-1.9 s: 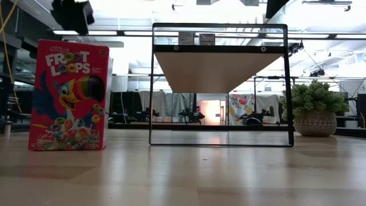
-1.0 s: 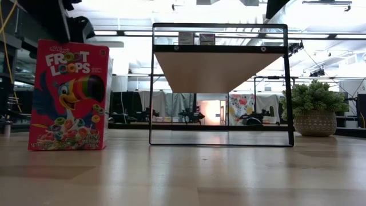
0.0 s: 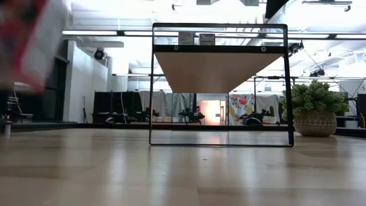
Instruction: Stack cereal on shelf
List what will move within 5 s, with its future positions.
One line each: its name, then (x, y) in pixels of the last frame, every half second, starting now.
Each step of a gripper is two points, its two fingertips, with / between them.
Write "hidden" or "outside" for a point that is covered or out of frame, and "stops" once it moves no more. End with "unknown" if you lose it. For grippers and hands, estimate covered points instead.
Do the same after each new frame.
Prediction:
red Froot Loops cereal box: (24, 33) (167, 0) (179, 19) (189, 34) (190, 35) (190, 35) (190, 35) (191, 35) (192, 34) (187, 34) (185, 33)
robot's left gripper: (29, 38)/(7, 18) outside (185, 24)/(185, 18) (190, 29)/(189, 22) (189, 1)/outside outside (146, 29)/(146, 29) (178, 39)/(178, 39) (181, 38)/(181, 38) (178, 24)/(178, 24) (173, 13)/(173, 13)
robot's right gripper: (267, 19)/(267, 19) (263, 18)/(263, 18) (262, 18)/(262, 18) (262, 18)/(262, 18) (262, 17)/(262, 17) (252, 4)/(252, 4) (205, 7)/(205, 7) (202, 23)/(202, 23) (205, 30)/(205, 30) (204, 35)/(204, 35) (196, 34)/(196, 34)

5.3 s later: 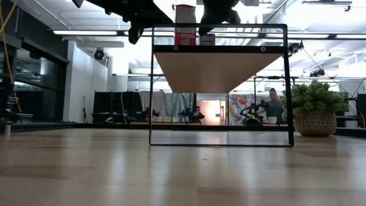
robot's left gripper: (172, 23)/(172, 23) (174, 32)/(174, 32) (175, 35)/(175, 35) (147, 29)/(147, 29) (138, 33)/(138, 33) stops
robot's right gripper: (200, 36)/(200, 36) (198, 33)/(198, 33) (198, 33)/(198, 33) (244, 30)/(244, 30) (317, 9)/(317, 9) outside outside outside outside stops

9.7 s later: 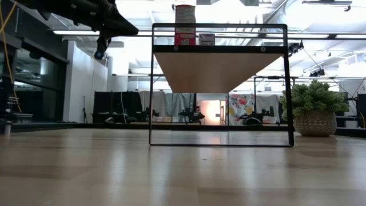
red Froot Loops cereal box: hidden hidden hidden (223, 23) (225, 25) (226, 32) (226, 36) (226, 36) (223, 35) (219, 34) (215, 33)
robot's right gripper: outside outside outside (224, 18)/(233, 23) (226, 18)/(234, 23) (221, 15)/(236, 24) (217, 7)/(230, 17) (249, 24)/(250, 25) (236, 48)/(236, 48) (237, 47)/(237, 48) (226, 45)/(226, 45)

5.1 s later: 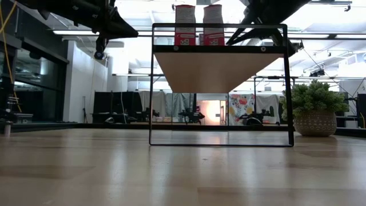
robot's left gripper: (138, 35)/(138, 35) (138, 34)/(138, 34) (138, 34)/(138, 34) (138, 34)/(138, 34) outside outside outside (84, 43)/(84, 43) (86, 46)/(86, 46) stops
robot's right gripper: (226, 46)/(226, 46) (226, 43)/(226, 43) (223, 46)/(223, 46) (220, 45)/(220, 45) (234, 44)/(234, 44) (235, 38)/(235, 38) (228, 23)/(228, 23) outside outside (298, 6)/(298, 6) (291, 33)/(291, 33)

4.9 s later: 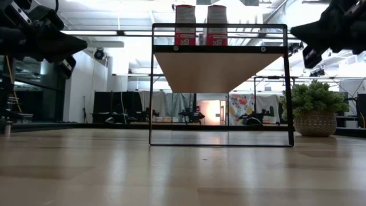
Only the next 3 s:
robot's right gripper: (293, 29)/(293, 29) (288, 49)/(288, 49) stops

